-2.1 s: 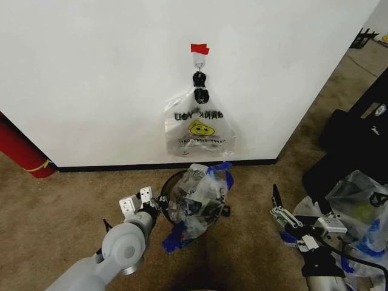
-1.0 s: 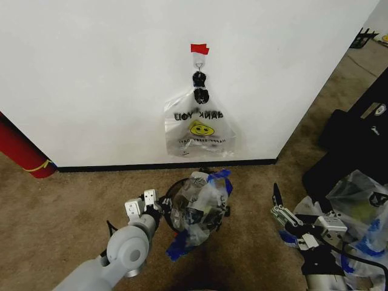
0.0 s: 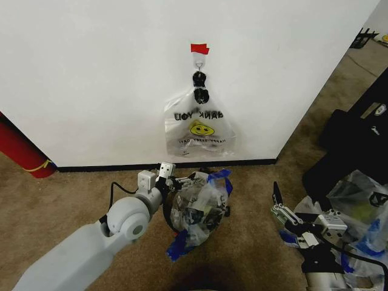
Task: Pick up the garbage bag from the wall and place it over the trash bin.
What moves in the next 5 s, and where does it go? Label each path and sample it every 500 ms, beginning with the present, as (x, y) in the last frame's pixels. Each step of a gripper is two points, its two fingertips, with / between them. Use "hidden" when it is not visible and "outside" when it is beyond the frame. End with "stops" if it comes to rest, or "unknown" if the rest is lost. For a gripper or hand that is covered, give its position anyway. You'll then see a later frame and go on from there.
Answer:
robot's left gripper: (173, 167)/(194, 173) (176, 173)/(195, 182) (175, 174)/(192, 185) (171, 182)/(188, 194) (170, 166)/(191, 178) (184, 176)/(206, 194) (182, 195)/(200, 213) (189, 200)/(197, 208) (193, 206)/(193, 206) (197, 204)/(197, 204) (195, 203)/(195, 203)
robot's right gripper: (314, 188)/(278, 185) (313, 188)/(278, 185) (314, 188)/(279, 184) (315, 187)/(279, 184) (315, 186)/(279, 183) (323, 194)/(287, 187) (321, 195)/(286, 188) (320, 195)/(285, 188) (308, 199)/(277, 193) (269, 207)/(243, 204) (245, 211)/(222, 211)

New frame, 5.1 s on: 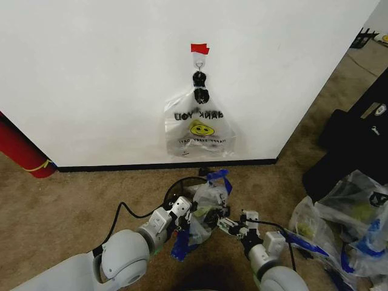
clear plastic garbage bag with blue tape: (201, 214) (202, 212) (202, 209) (200, 209) (201, 209) (202, 209) (199, 213) (203, 206) (202, 199) (203, 199) (205, 196)
black mesh trash bin: (195, 206) (195, 206) (195, 206) (195, 206) (195, 206) (195, 206) (195, 211) (202, 210) (205, 208) (206, 205) (209, 200)
robot's left gripper: (195, 203)/(195, 203) (191, 199)/(191, 200) (183, 192)/(183, 192) (178, 193)/(178, 193) (182, 197)/(182, 197) (185, 197)/(185, 198) (184, 197)/(184, 197) (177, 186)/(177, 186) (162, 188)/(162, 188) (164, 197)/(164, 197) (163, 196)/(165, 197)
robot's right gripper: (241, 211)/(219, 210) (239, 215)/(217, 213) (239, 215)/(217, 213) (243, 215)/(221, 212) (239, 213)/(220, 210) (222, 211)/(214, 210) (218, 210)/(218, 210) (229, 207)/(228, 207) (232, 205)/(232, 205) (233, 202)/(233, 202) (234, 199)/(234, 199)

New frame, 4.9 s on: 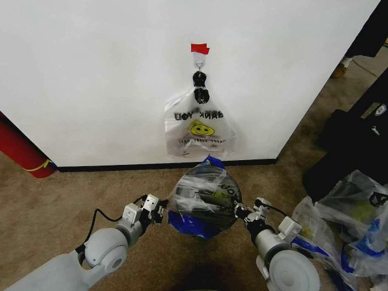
clear plastic garbage bag with blue tape: (204, 197) (209, 191) (217, 182) (217, 183) (216, 182) (215, 180) (214, 179) (216, 182) (215, 187) (216, 195) (214, 200)
black mesh trash bin: (207, 201) (215, 194) (223, 185) (223, 184) (222, 184) (222, 183) (222, 182) (222, 184) (221, 190) (220, 198) (218, 202)
robot's left gripper: (166, 201)/(166, 201) (143, 178)/(155, 177) (188, 208)/(208, 203) (199, 207)/(210, 204) (200, 206)/(200, 206) (192, 208)/(193, 208) (189, 204)/(189, 204) (180, 212)/(190, 212) (164, 178)/(186, 175) (186, 159)/(207, 158) (188, 157)/(207, 155)
robot's right gripper: (234, 198)/(234, 198) (241, 195)/(241, 195) (249, 190)/(249, 190) (249, 190)/(249, 190) (248, 190)/(248, 189) (249, 187)/(249, 187) (249, 188)/(249, 188) (248, 190)/(248, 190) (247, 186)/(247, 186) (246, 188)/(245, 188) (242, 188)/(242, 188)

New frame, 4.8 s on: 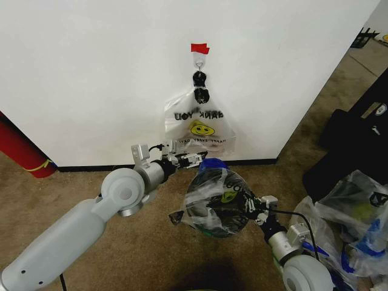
clear plastic garbage bag with blue tape: (215, 200) (213, 200) (213, 200) (212, 201) (211, 204) (211, 207) (210, 208) (211, 205) (213, 198) (215, 192) (215, 190)
black mesh trash bin: (218, 202) (217, 202) (216, 202) (215, 203) (213, 206) (212, 210) (211, 211) (212, 207) (214, 200) (217, 192) (216, 191)
robot's left gripper: (187, 155)/(206, 153) (190, 161)/(205, 160) (196, 162)/(200, 162) (200, 160)/(200, 160) (202, 163)/(202, 163) (199, 161)/(199, 161) (202, 165)/(202, 165) (192, 158)/(200, 161) (176, 146)/(197, 151) (194, 166)/(206, 170) (206, 175)/(206, 175)
robot's right gripper: (243, 189)/(243, 189) (241, 187)/(241, 187) (242, 188)/(242, 188) (242, 188)/(242, 188) (239, 186)/(239, 186) (233, 187)/(233, 187) (229, 190)/(229, 190) (232, 186)/(232, 186) (242, 181)/(242, 181) (245, 180)/(245, 180) (247, 181)/(247, 181)

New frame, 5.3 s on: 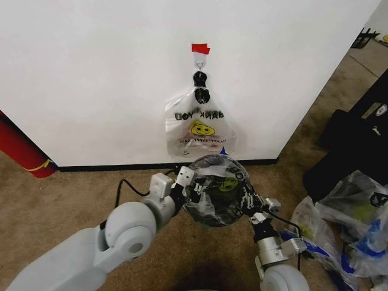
robot's left gripper: (204, 181)/(205, 181) (207, 190)/(207, 190) (213, 189)/(213, 189) (214, 188)/(214, 188) (213, 184)/(213, 184) (214, 181)/(214, 181) (221, 173)/(221, 173) (229, 165)/(229, 165) (225, 172)/(225, 172) (223, 176)/(223, 176) (224, 179)/(224, 179)
robot's right gripper: (244, 181)/(244, 181) (241, 180)/(241, 180) (238, 180)/(238, 180) (237, 179)/(236, 179) (240, 179)/(239, 179) (242, 178)/(241, 178) (245, 179)/(245, 179) (245, 179)/(245, 179) (246, 177)/(246, 177) (246, 175)/(246, 175) (241, 178)/(241, 178)

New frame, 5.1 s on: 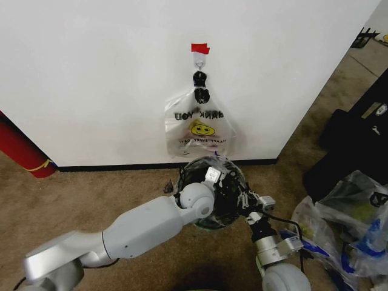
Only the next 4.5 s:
clear plastic garbage bag with blue tape: (210, 192) (209, 194) (209, 195) (208, 197) (208, 198) (209, 196) (211, 195) (211, 194) (207, 195) (202, 198)
black mesh trash bin: (213, 193) (213, 194) (213, 195) (211, 196) (210, 197) (212, 196) (213, 195) (213, 193) (209, 193) (205, 196)
robot's left gripper: (225, 182)/(225, 182) (223, 180)/(223, 180) (219, 190)/(219, 190) (225, 206)/(225, 206) (231, 213)/(231, 213) (236, 211)/(236, 211) (231, 198)/(232, 198) (223, 175)/(223, 175) (151, 145)/(151, 145) (91, 151)/(105, 150)
robot's right gripper: (238, 179)/(237, 179) (237, 179)/(236, 179) (238, 180)/(238, 180) (237, 180)/(237, 180) (236, 180)/(236, 180) (236, 180)/(235, 180) (239, 180)/(239, 180) (240, 182)/(239, 182) (238, 185)/(238, 185) (227, 189)/(227, 189)

